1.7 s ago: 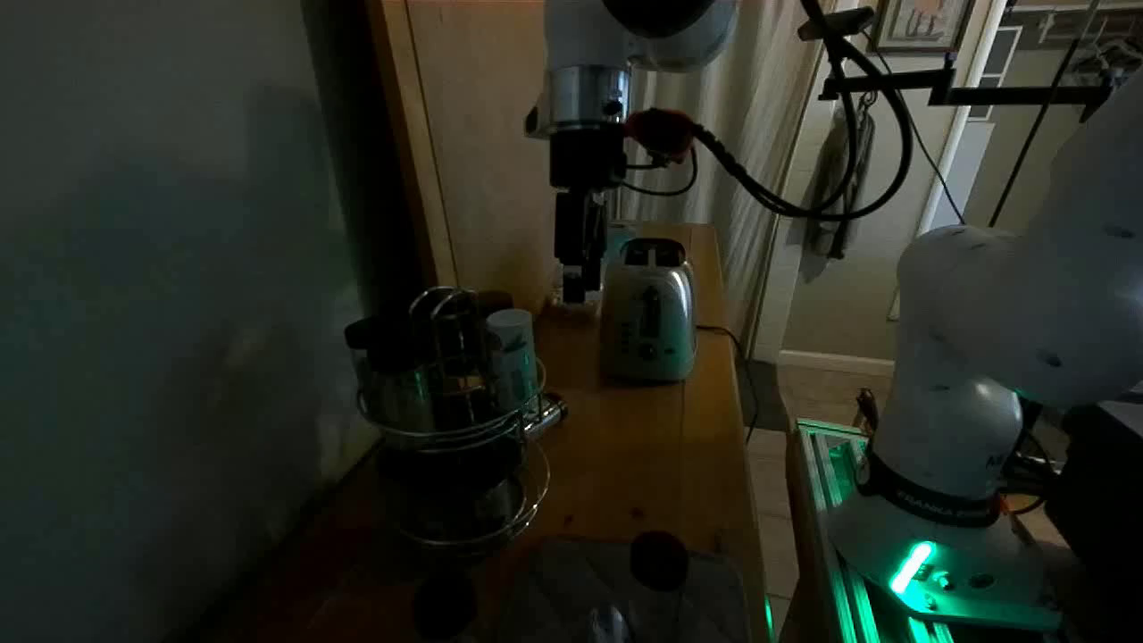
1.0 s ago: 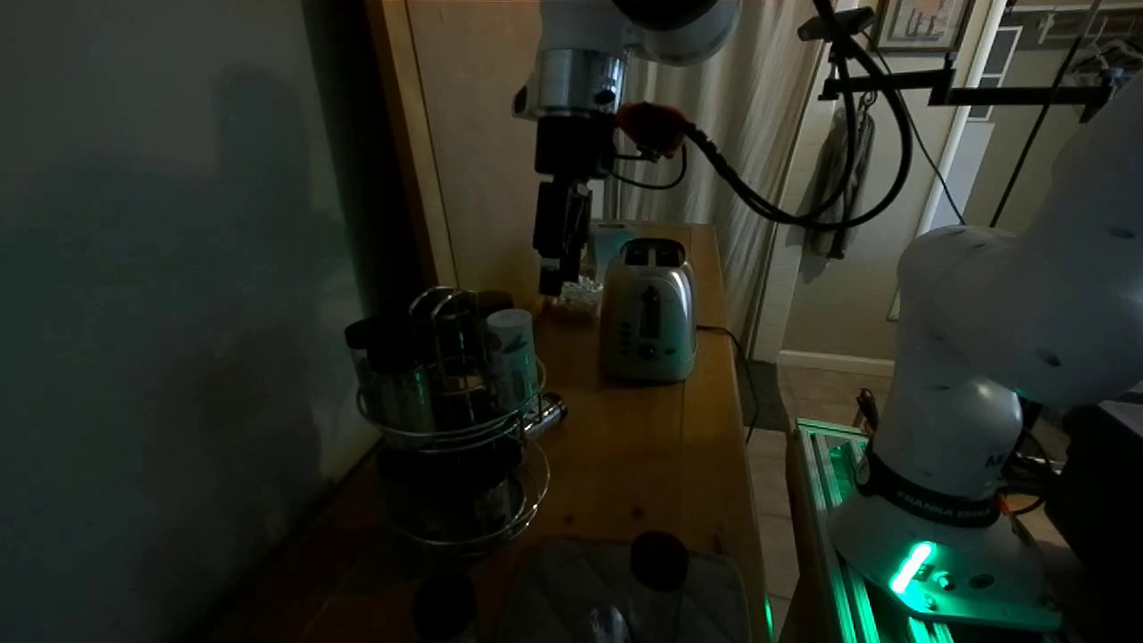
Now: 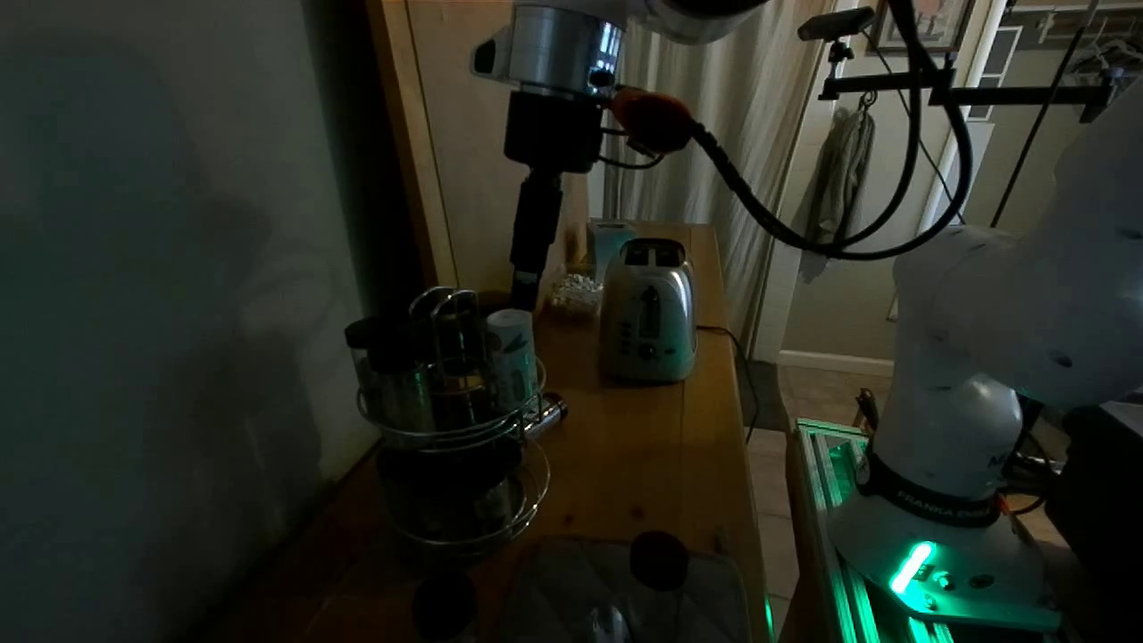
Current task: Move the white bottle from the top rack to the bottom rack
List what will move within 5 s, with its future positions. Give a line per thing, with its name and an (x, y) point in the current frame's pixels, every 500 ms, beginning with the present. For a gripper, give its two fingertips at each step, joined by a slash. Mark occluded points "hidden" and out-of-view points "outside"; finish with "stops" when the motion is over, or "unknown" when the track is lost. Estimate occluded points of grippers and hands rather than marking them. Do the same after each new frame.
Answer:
white bottle: (513, 361) (513, 361) (513, 361) (513, 360) (514, 356) (513, 333) (531, 296) (574, 286) (592, 297) (595, 331) (584, 366)
gripper: (532, 276)/(523, 307) (527, 300)/(520, 334) (518, 321)/(509, 348) (511, 319)/(498, 349) (509, 332)/(500, 349) (511, 313)/(501, 328) (519, 264)/(508, 274) (581, 269)/(567, 274) (592, 280)/(576, 284) (603, 321)/(580, 322) (600, 359)/(571, 354)

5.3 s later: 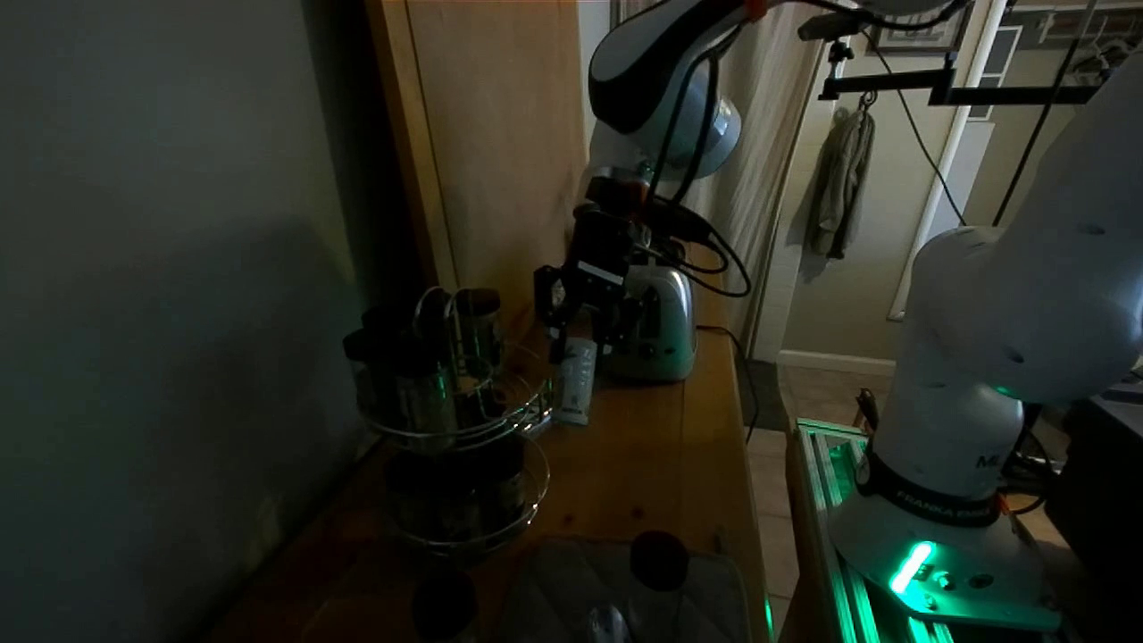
white bottle: (573, 382) (563, 395) (563, 398) (558, 408) (550, 413) (542, 414) (541, 419) (540, 423) (538, 427) (532, 434) (529, 438)
gripper: (592, 374)/(560, 366) (584, 390)/(550, 379) (584, 394)/(551, 383) (580, 405)/(547, 393) (574, 409)/(541, 396) (562, 407)/(530, 392) (563, 419)/(530, 404) (566, 423)/(533, 409) (562, 418)/(531, 403) (574, 420)/(522, 397) (580, 413)/(515, 382)

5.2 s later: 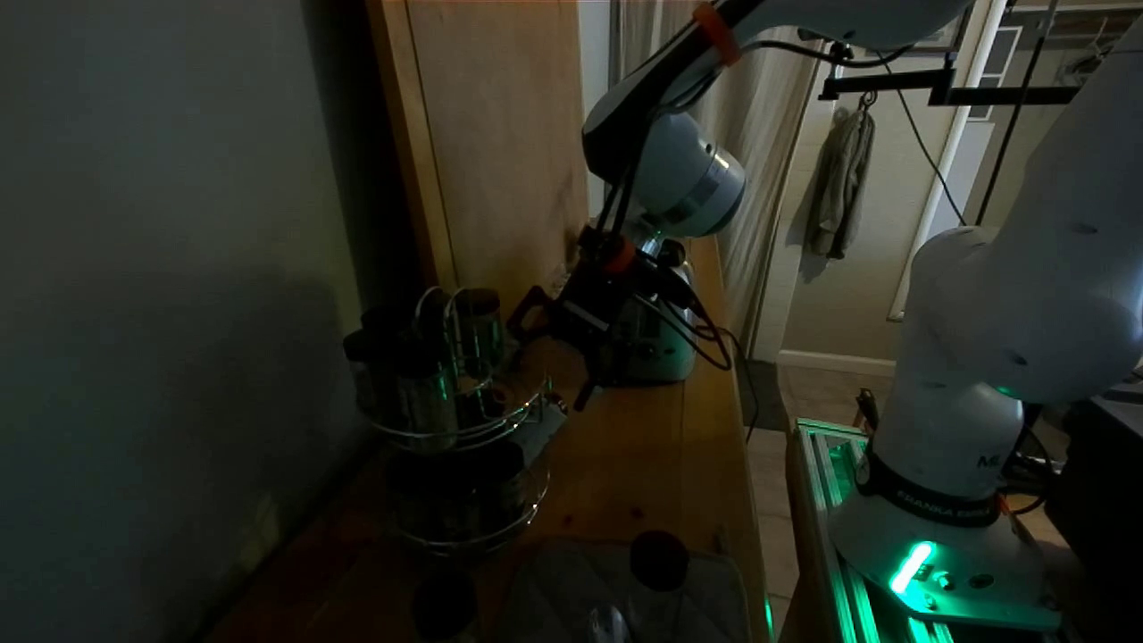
gripper: (577, 410)/(514, 377) (581, 418)/(519, 381) (591, 436)/(526, 402) (591, 437)/(526, 403) (586, 440)/(524, 403) (573, 429)/(515, 388) (561, 425)/(506, 380) (556, 421)/(503, 375) (548, 413)/(495, 366) (544, 412)/(491, 365) (560, 420)/(509, 381)

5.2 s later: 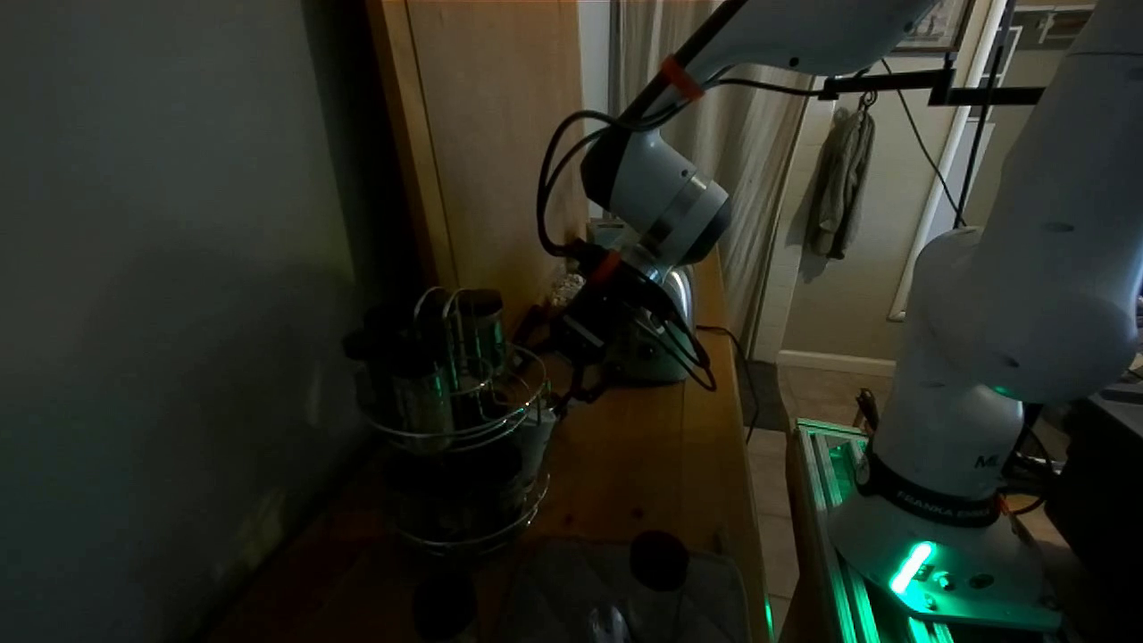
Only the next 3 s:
gripper: (554, 420)/(513, 390) (541, 416)/(529, 409) (535, 419)/(535, 419) (540, 422)/(535, 420) (560, 421)/(526, 401) (586, 401)/(525, 368) (600, 335)/(536, 304)

